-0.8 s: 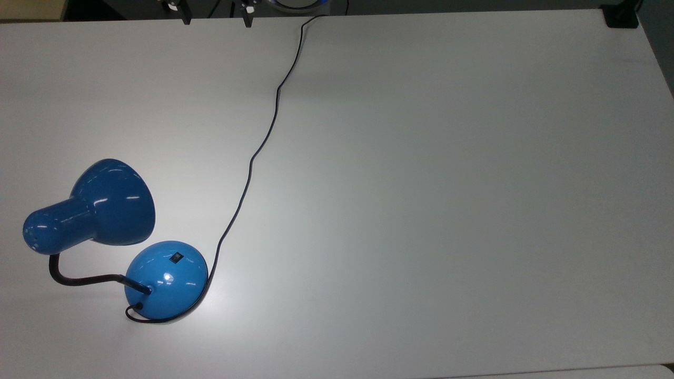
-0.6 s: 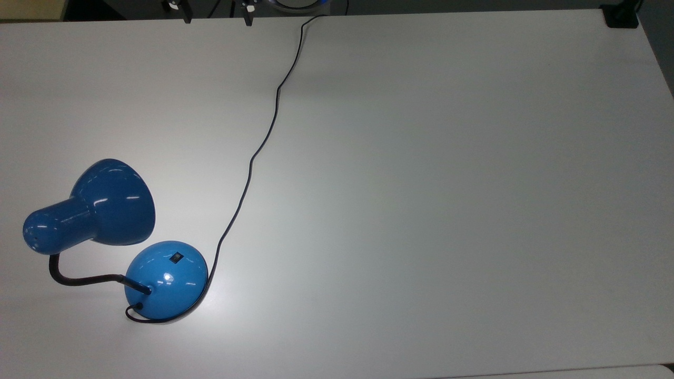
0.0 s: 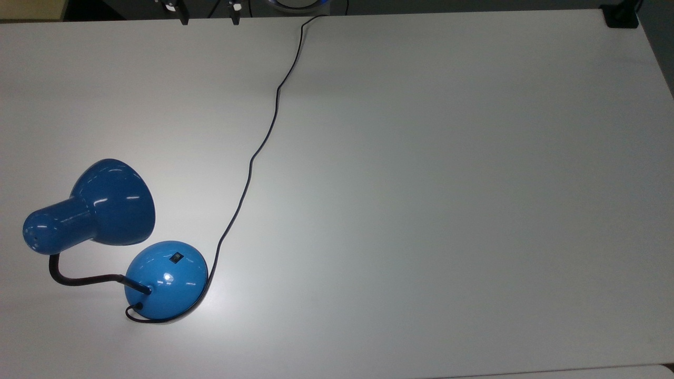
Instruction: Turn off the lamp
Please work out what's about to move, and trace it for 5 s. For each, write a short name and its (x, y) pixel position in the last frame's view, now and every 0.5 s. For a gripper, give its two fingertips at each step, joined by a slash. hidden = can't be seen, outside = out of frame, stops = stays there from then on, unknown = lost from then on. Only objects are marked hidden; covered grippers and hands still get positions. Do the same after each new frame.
gripper: (187, 21)/(235, 21) (205, 46)/(206, 46) (176, 110)/(177, 110) (156, 178)/(157, 178) (170, 218)/(171, 218) (178, 228)/(178, 228) (182, 231)/(182, 231) (179, 241)/(179, 241) (177, 250)/(178, 250) (179, 253)/(179, 253) (181, 254)/(182, 254)

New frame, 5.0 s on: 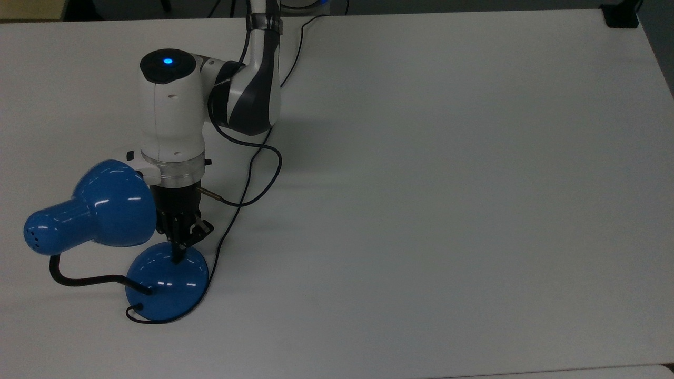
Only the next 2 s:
gripper: (181, 254)/(182, 254) (180, 257)/(180, 257) (198, 227)/(200, 228) (222, 142)/(238, 146) (209, 35)/(264, 35)

